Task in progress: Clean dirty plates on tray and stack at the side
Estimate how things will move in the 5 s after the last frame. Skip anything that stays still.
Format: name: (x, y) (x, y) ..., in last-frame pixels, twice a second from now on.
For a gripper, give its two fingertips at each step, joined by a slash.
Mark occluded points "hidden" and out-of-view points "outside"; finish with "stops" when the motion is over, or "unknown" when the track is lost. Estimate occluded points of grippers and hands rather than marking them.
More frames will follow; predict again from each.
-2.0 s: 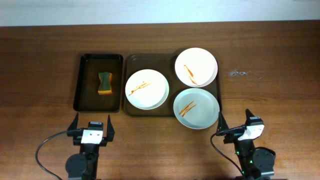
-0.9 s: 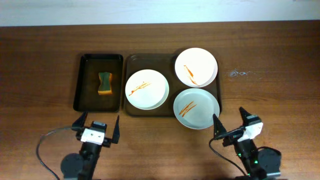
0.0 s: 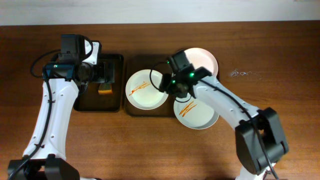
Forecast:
green and orange sponge: (105, 83) (105, 83) (105, 83) (105, 83) (112, 85) (129, 90) (143, 93) (135, 81) (138, 84) (146, 92) (139, 87)
robot's left gripper: (87, 71)/(113, 72) (86, 71)/(112, 71) (86, 71)/(111, 71) (89, 76)/(111, 75) (105, 82)/(106, 82) (124, 74)/(124, 74) (146, 95)/(146, 95) (148, 90)/(148, 90) (138, 70)/(138, 70) (146, 80)/(146, 80) (147, 86)/(147, 86)
robot's right gripper: (160, 88)/(170, 91) (165, 91)/(165, 91) stops

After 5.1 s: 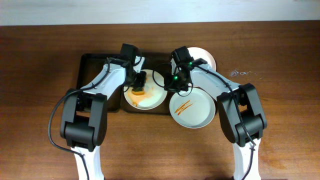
green and orange sponge: (138, 87) (123, 74) (117, 63) (117, 62) (117, 62) (117, 62) (117, 63) (117, 63) (119, 63) (127, 70) (145, 87)
cream white plate: (146, 89) (143, 91) (149, 87) (164, 80) (180, 75) (201, 78) (223, 82) (241, 84) stops
pale blue plate: (193, 107) (191, 107) (190, 107) (190, 107) (188, 107) (175, 102) (162, 97) (151, 93) (147, 92) (155, 88) (155, 89)
robot's left gripper: (141, 84)/(141, 84) (123, 58)/(123, 58) (118, 57)/(118, 57) (118, 56)/(118, 56) (118, 56)/(118, 56) (118, 58)/(118, 58) (118, 59)/(118, 59) (118, 58)/(118, 58) (120, 57)/(120, 57) (135, 66)/(135, 66) (153, 89)/(153, 89)
robot's right gripper: (165, 89)/(165, 89) (158, 92)/(162, 92) (185, 67)/(186, 67) (184, 57)/(184, 57) (232, 72)/(232, 72) (253, 91)/(259, 97) (205, 115)/(207, 115) (174, 91)/(174, 91) (162, 100)/(167, 102) (176, 88)/(176, 88) (174, 89)/(174, 89)

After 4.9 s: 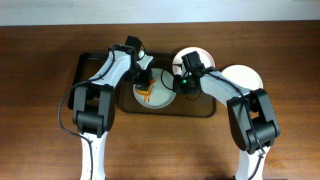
green and orange sponge: (145, 87) (147, 90) (150, 93) (149, 95) (138, 91) (151, 89) (153, 93) (151, 99) (150, 105) (145, 93) (139, 79)
robot's left gripper: (149, 85)/(149, 85) (152, 94)/(152, 94) (145, 97)/(145, 97) (154, 89)/(154, 89) (139, 92)/(139, 92) (158, 84)/(158, 84) (161, 89)/(161, 89) (142, 82)/(142, 82) (154, 106)/(154, 106) (156, 104)/(156, 104) (144, 70)/(144, 70)

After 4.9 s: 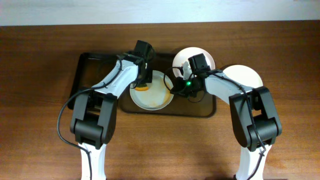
green and orange sponge: (142, 84) (127, 64) (129, 66) (135, 71) stops
pale blue plate: (151, 90) (155, 92) (168, 85) (178, 69) (174, 78) (170, 87) (202, 85) (235, 84) (241, 84) stops
pinkish white plate: (194, 66) (194, 66) (194, 66) (194, 66) (194, 66) (194, 66) (194, 66) (194, 66) (193, 66) (181, 78) (168, 88)
robot's left gripper: (142, 80)/(142, 80) (126, 57)/(126, 57) (131, 58)/(131, 58) (138, 67)/(138, 67) stops
robot's right gripper: (172, 93)/(172, 93) (165, 94)/(171, 96) (195, 86)/(195, 86) (193, 72)/(193, 72) (191, 72)/(191, 72) (192, 82)/(192, 82) (267, 85)/(267, 85) (219, 74)/(224, 76) (200, 86)/(201, 86) (196, 86)/(199, 87) (175, 87)/(189, 88)

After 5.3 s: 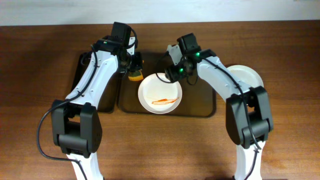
green and orange sponge: (136, 71) (136, 71) (137, 74) (138, 76) (144, 83) (150, 89) (144, 87) (148, 95) (150, 98) (137, 68) (135, 60)
pinkish white plate: (160, 93) (158, 87) (161, 89) (158, 87) (158, 85) (158, 84) (157, 88) (157, 87) (158, 87) (161, 85) (165, 81)
robot's left gripper: (138, 67)/(138, 67) (137, 68)/(137, 68) (137, 68)/(137, 68) (141, 74)/(141, 74) (154, 80)/(154, 80) (152, 89)/(152, 89) (146, 87)/(146, 87) (153, 105)/(153, 105) (153, 101)/(153, 101) (142, 62)/(142, 62) (135, 60)/(135, 60)
robot's right gripper: (165, 77)/(176, 71) (177, 90)/(180, 90) (177, 87)/(183, 86) (178, 88)/(178, 88) (177, 88)/(177, 88) (177, 88)/(177, 88) (177, 88)/(177, 88) (177, 88)/(177, 88) (176, 89)/(177, 89) (176, 88)/(177, 88) (179, 82)/(190, 81)

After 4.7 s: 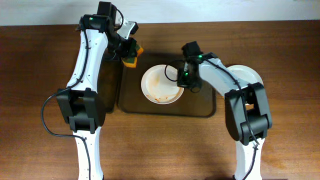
green and orange sponge: (131, 56) (138, 62) (144, 68) (159, 76) (166, 75) (163, 68) (163, 71) (163, 74) (162, 70) (153, 65) (128, 63)
pinkish white plate: (162, 84) (167, 80) (171, 75) (173, 76) (173, 76) (173, 75) (173, 75) (173, 75) (172, 74) (162, 73) (161, 73)
small black tray: (95, 82) (95, 82) (95, 82) (95, 82) (95, 82) (95, 82) (95, 82) (95, 82) (95, 82) (86, 84) (86, 84)
large brown tray: (168, 84) (168, 84) (168, 84) (168, 84) (168, 84) (168, 84) (168, 84) (168, 84) (167, 84) (158, 82) (158, 82)
robot's left gripper: (136, 55)/(136, 55) (135, 59)/(135, 59) (149, 67)/(149, 67) (172, 77)/(172, 77) (167, 77)/(167, 77) (161, 61)/(161, 61) (172, 77)/(172, 77) (169, 79)/(169, 79) (158, 64)/(158, 64) (148, 59)/(148, 59) (124, 57)/(124, 57)
robot's right gripper: (183, 86)/(183, 86) (184, 77)/(186, 77) (191, 85)/(191, 85) (190, 82)/(190, 82) (194, 81)/(194, 81) (192, 82)/(193, 82) (193, 82)/(193, 82) (193, 82)/(193, 82) (191, 82)/(191, 82) (187, 78)/(191, 79) (174, 74)/(180, 75)

